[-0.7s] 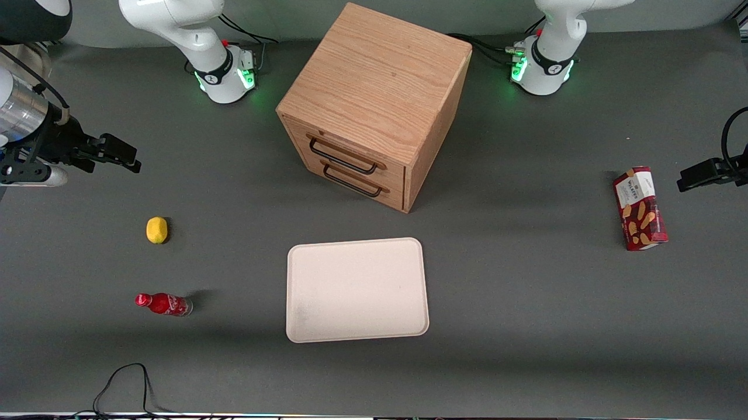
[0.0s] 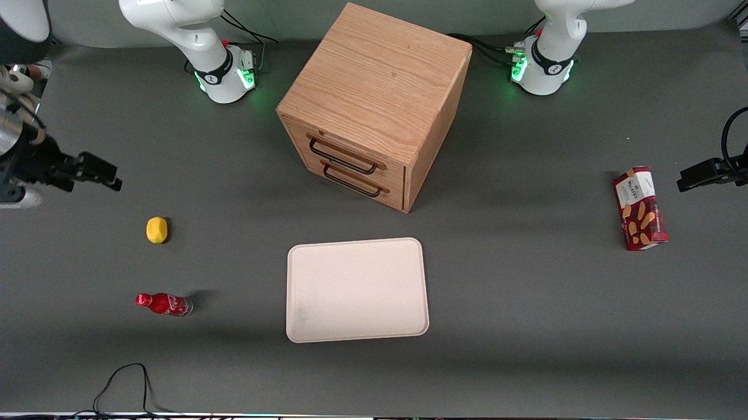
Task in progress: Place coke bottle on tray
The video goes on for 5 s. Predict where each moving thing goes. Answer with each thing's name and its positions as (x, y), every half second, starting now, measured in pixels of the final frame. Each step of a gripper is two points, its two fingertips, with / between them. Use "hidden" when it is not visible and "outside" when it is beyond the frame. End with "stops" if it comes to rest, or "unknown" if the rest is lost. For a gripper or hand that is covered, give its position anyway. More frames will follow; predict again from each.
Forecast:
red coke bottle: (166, 304) (166, 304) (166, 304) (166, 304) (166, 304) (165, 299) (160, 282) (156, 265) (215, 281) (280, 300) (303, 308)
gripper: (76, 188)/(119, 188) (88, 264)/(130, 260) (116, 311)/(154, 305) (133, 309)/(168, 304) (134, 303)/(164, 298) (146, 301)/(158, 299) (132, 294)/(145, 291) (123, 259)/(139, 255) (211, 263)/(226, 260) (280, 293)/(293, 290) (287, 303)/(300, 299)

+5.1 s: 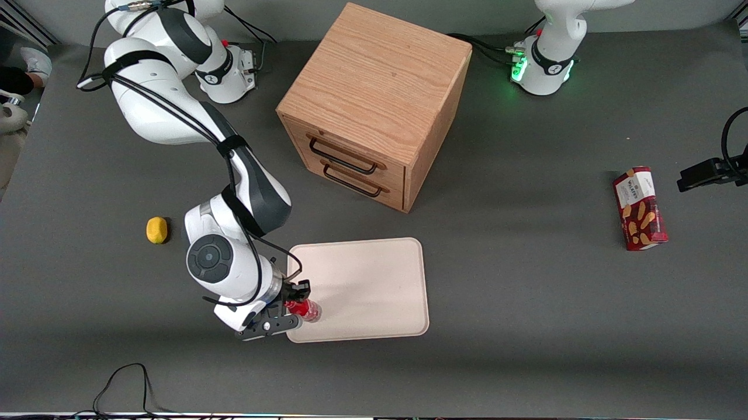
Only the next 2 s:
gripper: (288, 303)/(300, 300) (285, 306)/(308, 301) (279, 307)/(314, 300) (273, 307)/(310, 300) (170, 260)/(213, 263)

